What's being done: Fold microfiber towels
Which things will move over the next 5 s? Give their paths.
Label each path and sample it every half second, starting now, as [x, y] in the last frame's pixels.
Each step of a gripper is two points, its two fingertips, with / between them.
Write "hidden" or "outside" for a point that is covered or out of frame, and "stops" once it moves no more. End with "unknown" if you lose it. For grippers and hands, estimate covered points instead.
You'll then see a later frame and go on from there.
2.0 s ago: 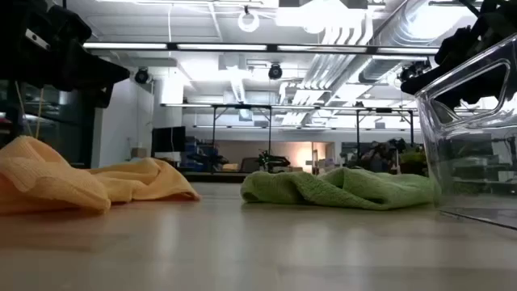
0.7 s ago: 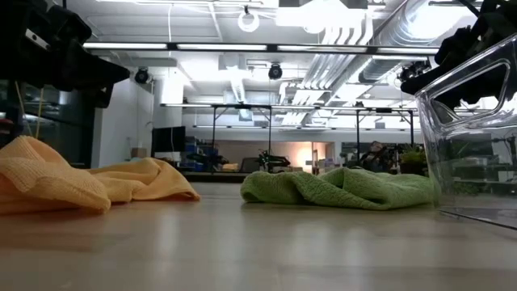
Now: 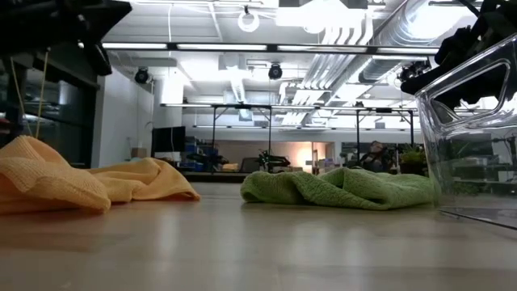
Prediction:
green microfiber towel: [339, 189] [339, 189] [339, 189] [339, 189] [339, 189] [339, 188] [339, 186] [339, 184] [350, 145] [316, 127] [325, 153]
robot's left gripper: [133, 7]/[133, 6] outside outside outside [199, 16]/[199, 15] [198, 20]/[198, 19] [200, 24]/[200, 23] [203, 30]/[203, 29] [218, 10]/[218, 10] [229, 19]/[229, 19] [242, 108]/[244, 101]
robot's right gripper: [401, 89]/[401, 89] [401, 89]/[401, 89] [393, 46]/[393, 46] [381, 63]/[382, 64] [409, 146]/[414, 155] [403, 192]/[410, 195] [410, 200]/[413, 201] [392, 151]/[392, 151] [334, 42]/[334, 42] [318, 0]/[318, 0] [334, 81]/[334, 81]

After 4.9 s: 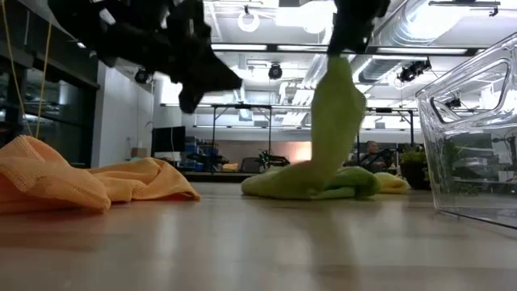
green microfiber towel: [325, 152] [328, 159] [329, 163] [327, 163] [326, 163] [325, 163] [324, 163] [322, 162] [291, 143] [270, 134] [267, 139]
robot's left gripper: [242, 92]/[242, 87] [275, 129]/[280, 117] [290, 168]/[293, 165] [278, 179]/[279, 178] [264, 140]/[264, 140] [259, 173]/[263, 170] [259, 183]/[265, 178] [270, 180]/[272, 179] [259, 106]/[260, 106] [254, 56]/[254, 56] [254, 48]/[254, 48]
robot's right gripper: [332, 61]/[332, 61] [337, 105]/[337, 105] [333, 100]/[333, 100] [326, 98]/[326, 98] [323, 100]/[323, 100] [320, 104]/[320, 104] [317, 103]/[317, 103] [314, 101]/[314, 101] [334, 111]/[334, 111] [339, 68]/[339, 68] [342, 63]/[342, 63]

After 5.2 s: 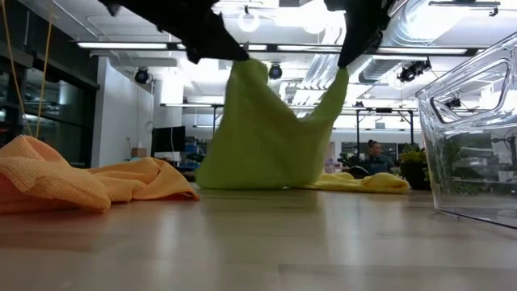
green microfiber towel: [266, 141] [269, 149] [257, 158] [239, 167] [244, 171] [248, 175] [252, 178] [251, 180] [251, 183] [262, 184] [282, 185]
robot's left gripper: [247, 60]/[247, 60] [194, 100]/[194, 100] [186, 106]/[186, 106] [173, 129]/[173, 129] [176, 152]/[176, 152] [172, 155]/[172, 155] [159, 157]/[166, 157] [164, 111]/[176, 105] [173, 66]/[180, 51] [175, 74]/[182, 60] [176, 74]/[183, 60]
robot's right gripper: [341, 68]/[341, 68] [376, 112]/[376, 112] [333, 126]/[333, 126] [315, 151]/[315, 151] [324, 155]/[324, 155] [322, 154]/[322, 154] [318, 153]/[326, 153] [324, 142]/[336, 144] [322, 179]/[343, 184] [323, 191]/[338, 194] [397, 186]/[397, 186]

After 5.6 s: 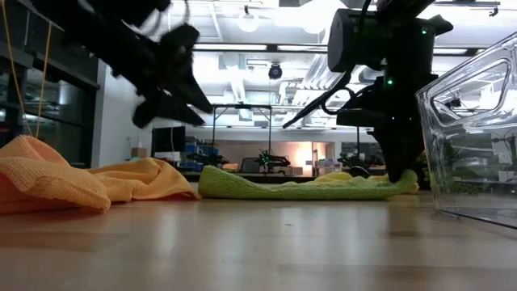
green microfiber towel: [305, 187] [315, 186] [324, 184] [329, 182] [320, 176] [311, 169] [304, 176] [297, 184] stops
robot's left gripper: [208, 127]/[215, 117] [213, 194]/[214, 194] [249, 178]/[249, 178] [224, 138]/[224, 138] [209, 57]/[209, 57] [205, 50]/[205, 50] [204, 51]/[204, 51] [205, 52]/[205, 52] [204, 21]/[204, 21] outside outside
robot's right gripper: [395, 181]/[395, 181] [404, 181]/[404, 181] [425, 178]/[425, 178] [414, 148]/[414, 148] [331, 118]/[331, 118] [302, 125]/[302, 125] [277, 146]/[277, 146] [257, 130]/[268, 142] [328, 152]/[350, 160] [324, 179]/[348, 187] [319, 195]/[346, 204]

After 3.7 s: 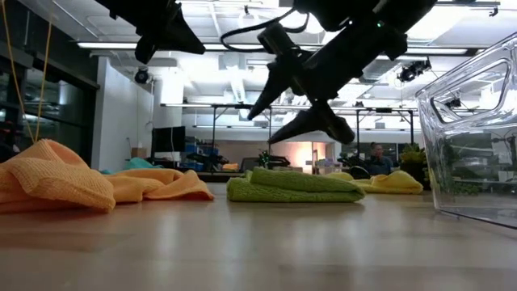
green microfiber towel: [294, 187] [294, 187] [294, 187] [294, 187] [322, 181] [373, 134] [439, 62] [502, 15] [492, 66] [489, 116] [491, 143]
robot's left gripper: [205, 52]/[205, 52] outside outside outside outside outside stops
robot's right gripper: [252, 118]/[270, 140] [325, 165]/[347, 173] [325, 179]/[350, 188] [321, 196]/[346, 204] [347, 190]/[348, 190] [377, 106]/[377, 106] outside outside outside outside outside

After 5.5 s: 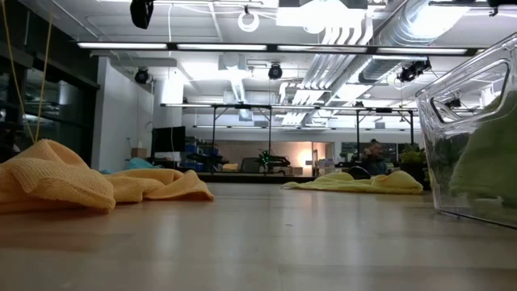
green microfiber towel: [493, 164] [493, 195] stops
robot's left gripper: outside outside outside outside outside outside [200, 5]/outside [209, 13]/[211, 1] [242, 82]/[248, 75] [239, 52]/[240, 51] outside
robot's right gripper: outside outside outside [505, 30]/outside [348, 34]/[357, 54] [309, 25]/[312, 43] [306, 26]/[311, 44] [306, 34]/[311, 50] [306, 34]/[311, 50] [306, 34]/[312, 51] [303, 39]/[309, 54]

